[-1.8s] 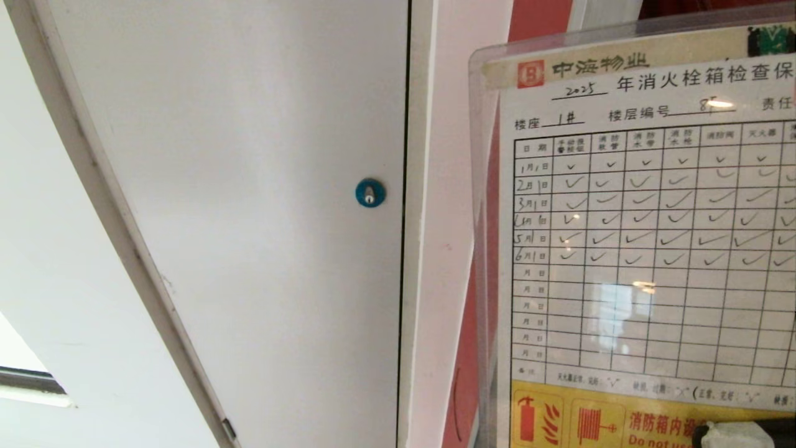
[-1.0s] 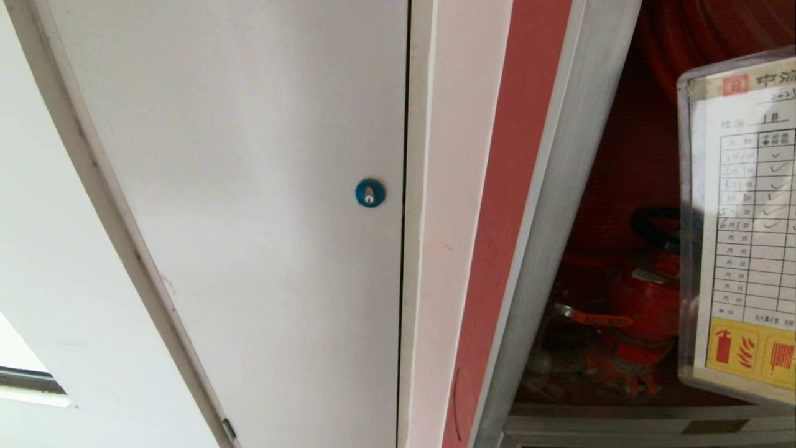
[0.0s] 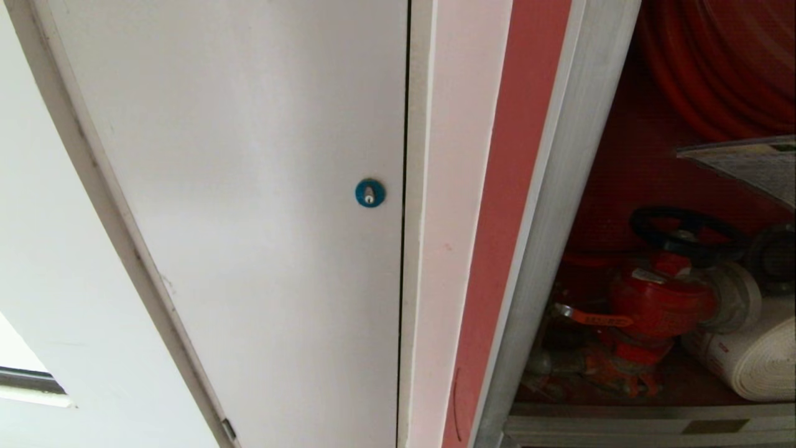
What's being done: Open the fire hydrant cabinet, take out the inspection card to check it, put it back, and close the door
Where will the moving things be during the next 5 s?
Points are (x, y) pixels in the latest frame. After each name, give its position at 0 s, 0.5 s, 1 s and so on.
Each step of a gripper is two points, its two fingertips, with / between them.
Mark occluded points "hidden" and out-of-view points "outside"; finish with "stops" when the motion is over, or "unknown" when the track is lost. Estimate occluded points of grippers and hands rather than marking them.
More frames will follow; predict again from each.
laminated inspection card: (759, 168) (732, 188) (723, 198) (714, 209) (706, 220) (707, 229) stops

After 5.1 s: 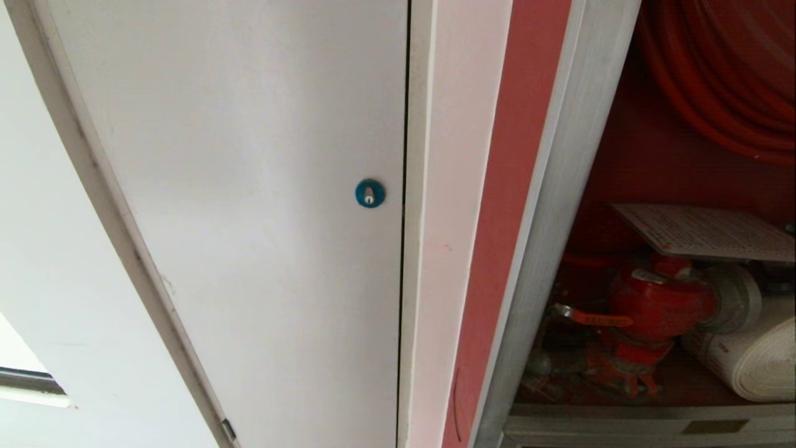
laminated inspection card: (708, 231) (708, 231) (708, 231) (708, 231) (679, 216) (649, 199) (618, 182) (588, 166) (565, 153) (551, 147) (551, 147)
metal-framed glass cabinet door: hidden hidden hidden hidden hidden hidden hidden (776, 280) (761, 237) (754, 209) (754, 209)

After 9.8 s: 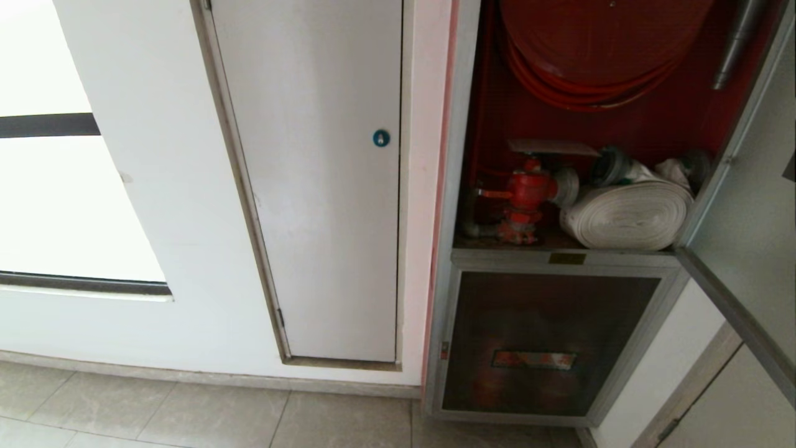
metal-framed glass cabinet door: (754, 209) (754, 209) (754, 209) (753, 215) (752, 224) (740, 212) (695, 168) (658, 142) (642, 134) stops
black gripper with white tips: outside outside outside outside outside outside (735, 171)/(738, 165) (615, 158)/(616, 153) (578, 162)/(579, 157) (658, 164)/(660, 158) (716, 165)/(719, 159)

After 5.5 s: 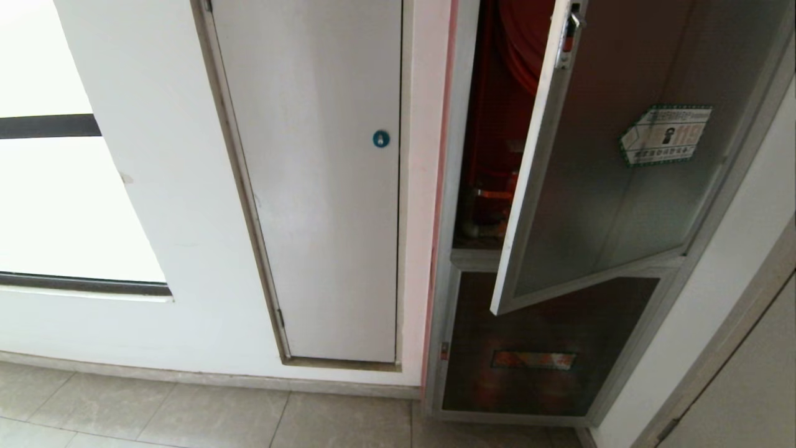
laminated inspection card: (551, 147) (551, 147) (551, 147) (551, 147) (551, 147) (553, 148) (561, 152) (585, 164) (616, 179) (628, 185) (636, 189)
metal-framed glass cabinet door: (638, 133) (638, 133) (638, 133) (638, 133) (638, 133) (641, 134) (658, 141) (686, 172) (711, 240) (725, 285) (733, 312)

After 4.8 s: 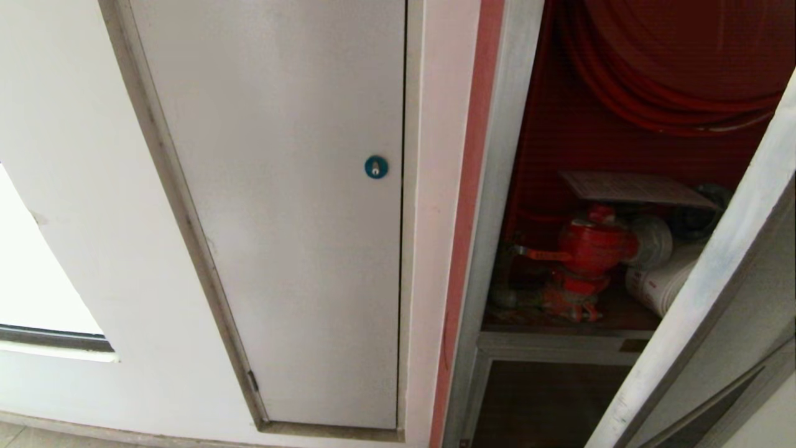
metal-framed glass cabinet door: (733, 312) (733, 312) (733, 312) (733, 312) (724, 281) (700, 222) (677, 184) (664, 173) (657, 169) stops
black gripper with white tips: outside outside outside outside (719, 273)/(721, 263) (663, 232)/(665, 222) (593, 187)/(596, 180) (559, 166)/(560, 160) (545, 160)/(547, 155) (539, 158)/(541, 153) (544, 146)/(545, 140)

